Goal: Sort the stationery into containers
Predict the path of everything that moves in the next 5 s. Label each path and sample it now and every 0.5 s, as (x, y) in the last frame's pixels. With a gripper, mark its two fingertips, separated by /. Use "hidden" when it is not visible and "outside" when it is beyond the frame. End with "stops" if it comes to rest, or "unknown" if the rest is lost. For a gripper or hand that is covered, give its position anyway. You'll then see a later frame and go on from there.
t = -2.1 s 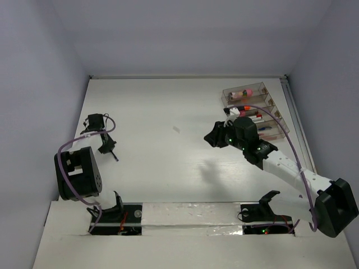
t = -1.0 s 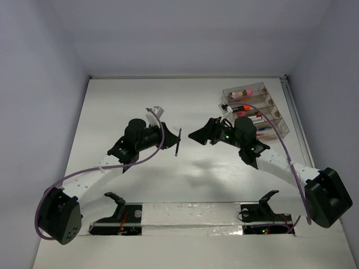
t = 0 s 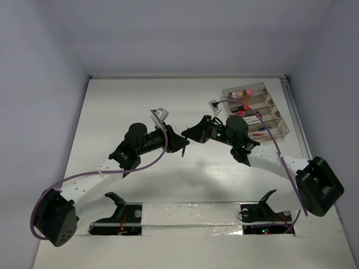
dark blue pen: (185, 142) (182, 134) (171, 127) (152, 120) (148, 120) (144, 119) (144, 119) (143, 119) (143, 118) (144, 119) (155, 124)
clear pen cap: (176, 129) (176, 129) (176, 129) (176, 129) hidden hidden hidden hidden (179, 134) (172, 122) (173, 115)
robot's left gripper: (187, 139)/(189, 141) (188, 143)/(188, 144) (179, 138)/(180, 138) (154, 126)/(155, 126) (147, 125)/(148, 125) (148, 126)/(150, 126) (148, 125)/(149, 126) (147, 125)/(148, 125) (147, 125)/(148, 125) (147, 125)/(149, 125) (158, 129)/(159, 130)
robot's right gripper: (182, 132)/(182, 132) (180, 124)/(181, 124) (176, 125)/(183, 122) (180, 125)/(181, 125) (173, 128)/(181, 124) (173, 131)/(180, 125) (172, 131)/(174, 129) (172, 132)/(175, 129) (174, 133)/(175, 132) (168, 118)/(169, 117) (172, 105)/(173, 105)

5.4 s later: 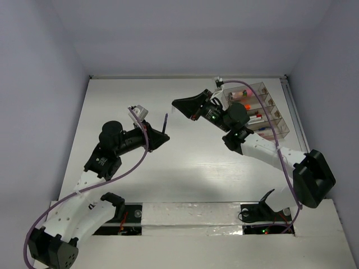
dark blue pen: (164, 128) (166, 128) (166, 128) (165, 128) (162, 127) (160, 129) (160, 134) (162, 138) (165, 137) (178, 124) (243, 108)
clear pen cap: (173, 108) (172, 108) (170, 108) (168, 109) (164, 111) (162, 115) (162, 120) (164, 125) (167, 122) (181, 109) (251, 100)
robot's left gripper: (168, 136)/(169, 136) (170, 136)/(170, 137) (170, 137)/(171, 137) (169, 136)/(170, 137) (165, 134)/(166, 135) (164, 137)/(165, 137) (163, 141)/(164, 141) (164, 148)/(165, 148) (169, 145)/(170, 146) (166, 135)/(175, 143) (160, 137)/(172, 151)
robot's right gripper: (173, 100)/(174, 100) (171, 100)/(172, 99) (170, 100)/(171, 99) (169, 101)/(169, 100) (163, 106)/(163, 105) (161, 110)/(162, 109) (160, 115)/(161, 115) (162, 124)/(163, 123) (167, 120)/(167, 119) (179, 106)/(180, 106) (260, 95)/(262, 97)

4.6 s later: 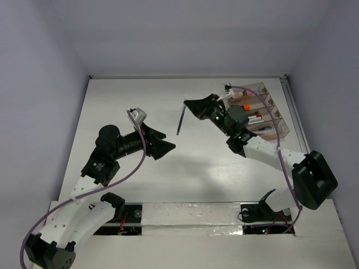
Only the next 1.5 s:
dark blue pen: (181, 121) (246, 111) (259, 126) (254, 133)
clear pen cap: (185, 106) (251, 100) hidden (264, 131)
robot's left gripper: (166, 135)/(175, 144) (160, 138)/(172, 152) stops
robot's right gripper: (186, 100)/(187, 100) (269, 99)/(270, 100) (275, 116)/(276, 118) (271, 110)/(280, 125)

